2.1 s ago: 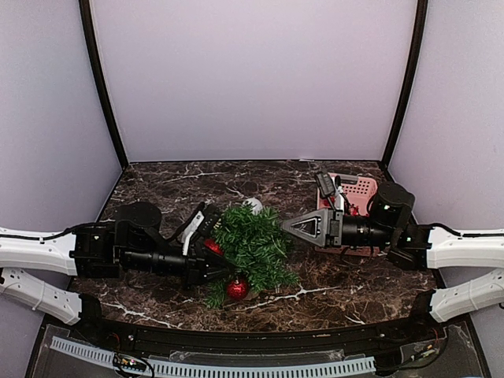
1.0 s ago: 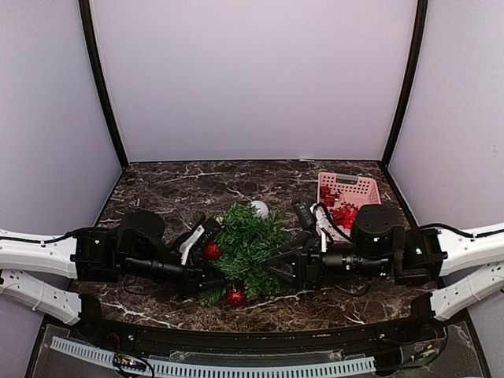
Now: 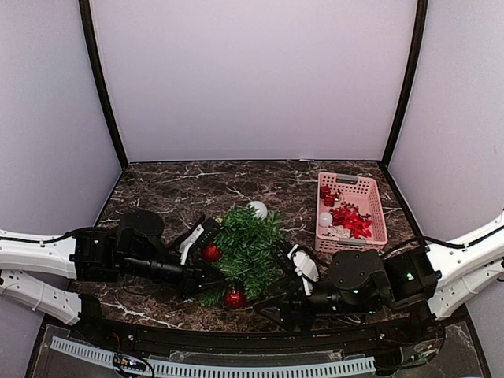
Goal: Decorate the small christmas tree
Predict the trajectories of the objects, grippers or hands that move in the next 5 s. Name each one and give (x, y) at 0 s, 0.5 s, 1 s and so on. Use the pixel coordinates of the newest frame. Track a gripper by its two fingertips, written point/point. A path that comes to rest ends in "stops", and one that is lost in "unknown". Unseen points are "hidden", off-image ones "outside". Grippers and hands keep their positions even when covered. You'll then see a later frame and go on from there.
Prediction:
small green christmas tree: (247, 253) (248, 253) (247, 253) (246, 253) (237, 254) (233, 254) (235, 254) (251, 249) (281, 241) (291, 238) (291, 238)
red ball ornament: (234, 298) (232, 298) (234, 296) (231, 299) (236, 302) (239, 302) (239, 302) (242, 302) (244, 302) (245, 301) (276, 270)
red glitter ball ornament: (210, 252) (210, 251) (210, 251) (209, 251) hidden hidden hidden hidden (307, 213) (302, 208) (298, 205)
white ball ornament: (257, 210) (259, 211) (257, 210) (254, 212) (220, 210) (206, 210) (211, 209) (216, 207) hidden hidden hidden
robot's left gripper: (229, 281)/(229, 282) (227, 281)/(228, 281) (227, 281)/(228, 281) (226, 283)/(226, 283) (226, 283)/(226, 283) (227, 284)/(227, 284) (228, 283)/(228, 283) (230, 279)/(232, 283) (230, 276)/(233, 282) (224, 268)/(231, 279) (219, 243)/(238, 253)
robot's right gripper: (255, 307)/(269, 289) (291, 295)/(305, 282) (248, 319)/(258, 306) (227, 306)/(237, 294) (228, 293)/(238, 285) (228, 288)/(234, 283) (233, 286)/(233, 286) (239, 285)/(239, 285) (241, 286)/(241, 286) (241, 286)/(241, 286) (262, 240)/(262, 240)

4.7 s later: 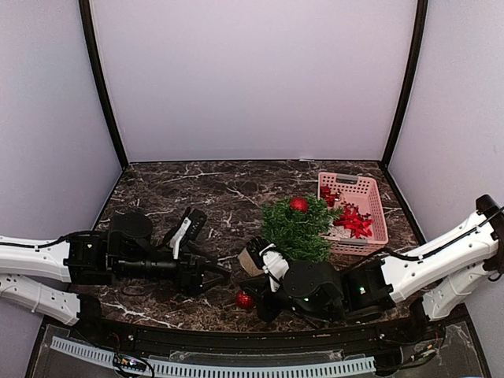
small green christmas tree: (291, 238) (291, 238) (291, 238) (291, 238) (291, 238) (294, 240) (294, 241) (291, 243) (287, 240) (274, 226) (265, 194)
red ball ornament: (245, 300) (297, 250) (349, 201) (357, 207) (353, 229) stops
red glitter ball ornament: (298, 206) (298, 205) (298, 205) (299, 205) (299, 206) (303, 209) (302, 211) (299, 212) (289, 206) (263, 194) (244, 177)
robot's left gripper: (217, 260)/(229, 275) (239, 230)/(259, 241) (275, 202)/(299, 211) (276, 209)/(300, 216) (281, 217)/(290, 219) (282, 220)/(283, 220) (277, 222)/(278, 223) (276, 222)/(276, 223) (269, 218)/(270, 219) (249, 208)/(250, 208) (236, 186)/(237, 186)
robot's right gripper: (241, 283)/(241, 283) (287, 210)/(287, 210) (356, 168)/(356, 168) (369, 190)/(369, 190) (362, 215)/(362, 215) (356, 210)/(372, 215) (340, 207)/(350, 216) (335, 210)/(337, 213) (330, 202)/(330, 202) (310, 180)/(310, 180) (290, 153)/(290, 153)

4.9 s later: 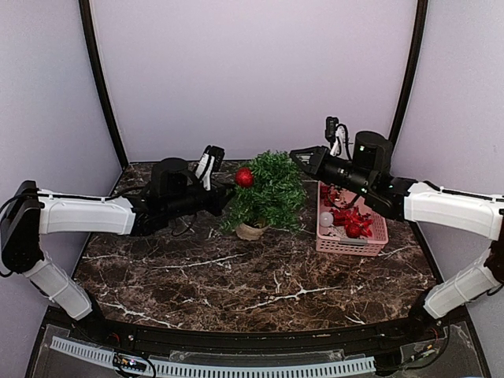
red ball ornament: (353, 230) (353, 230) (353, 230) (353, 230) (353, 230) (353, 230) (353, 230) (353, 230) (353, 230) (347, 219) (333, 189)
red glitter ball ornament: (244, 177) (241, 177) (239, 183) (236, 185) (231, 187) stops
robot's left gripper: (237, 187)/(237, 188) (238, 188)/(239, 188) (231, 192)/(239, 196) (209, 191)/(227, 200) (204, 192)/(227, 205) (183, 198)/(208, 209) (161, 217)/(186, 216) (170, 221)/(193, 220) (169, 219)/(192, 218) (173, 208)/(191, 212) (192, 201)/(204, 211)
robot's right gripper: (291, 155)/(291, 155) (280, 153)/(280, 153) (276, 155)/(277, 155) (272, 153)/(285, 155) (279, 149)/(295, 152) (308, 158)/(328, 162) (351, 206)/(367, 208) (349, 217)/(358, 216) (354, 215)/(355, 215) (359, 185)/(359, 185) (337, 168)/(337, 168)

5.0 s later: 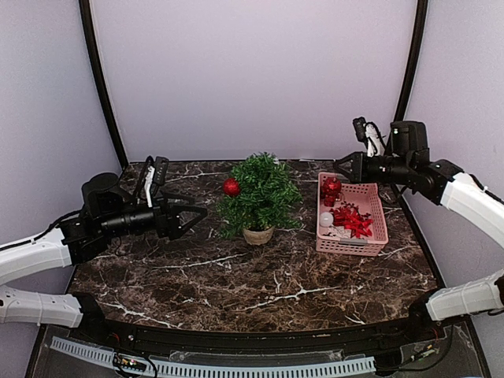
red ball ornament: (332, 187) (295, 184) (249, 190) (237, 184) (242, 186) (247, 187) (246, 187) (245, 196) (244, 229) (248, 232) (250, 234)
robot's left gripper: (194, 201)/(206, 212) (227, 196)/(239, 210) (234, 187)/(249, 200) (241, 187)/(255, 201) (247, 185)/(258, 200) (248, 185)/(257, 196) (249, 185)/(255, 193) (245, 196)/(253, 203) (243, 231)/(253, 235) (246, 235)/(257, 238) (248, 234)/(259, 237)
robot's right gripper: (334, 166)/(334, 166) (295, 146)/(295, 146) (251, 155)/(251, 155) (243, 153)/(243, 153) (241, 151)/(241, 151) (239, 153)/(239, 153) (239, 154)/(239, 154) (252, 170)/(252, 170) (261, 201)/(261, 201) (265, 205)/(265, 205) (259, 209)/(259, 209)

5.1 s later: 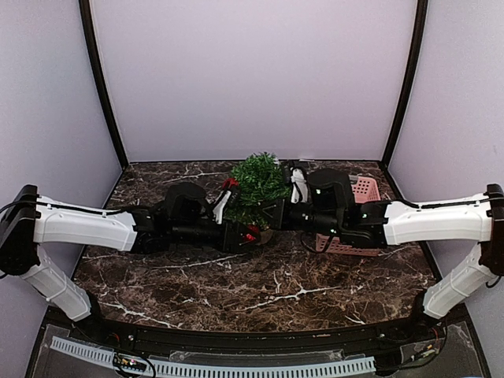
robot's left gripper: (248, 236)/(259, 239) (251, 243)/(262, 246) (256, 241)/(266, 244) (258, 238)/(269, 241) (258, 240)/(269, 242) (256, 238)/(267, 241) (255, 236)/(267, 239) (253, 235)/(266, 237) (254, 233)/(266, 236) stops
robot's right gripper: (259, 209)/(259, 209) (263, 209)/(263, 209) (268, 211)/(268, 211) (269, 212)/(269, 212) (269, 215)/(269, 215) (270, 213)/(270, 213) (268, 211)/(268, 211) (266, 207)/(266, 207) (266, 208)/(266, 208) (266, 206)/(266, 206) (265, 203)/(265, 203)

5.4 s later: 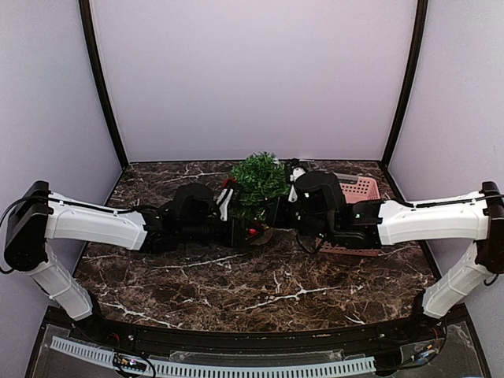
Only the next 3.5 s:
red ball ornament: (254, 231) (254, 233) (255, 235) (263, 237) stops
robot's left gripper: (250, 231)/(262, 232) (249, 233)/(262, 234) (250, 234)/(263, 235) (246, 233)/(265, 235) (234, 232)/(253, 235) (201, 218)/(222, 220) (160, 180)/(182, 176) (100, 206)/(123, 198)
robot's right gripper: (265, 204)/(265, 204) (265, 208)/(265, 208) (267, 208)/(267, 208) (266, 209)/(266, 209) (260, 206)/(269, 207) (266, 194)/(287, 195) (301, 165)/(328, 168) (366, 183)/(389, 191)

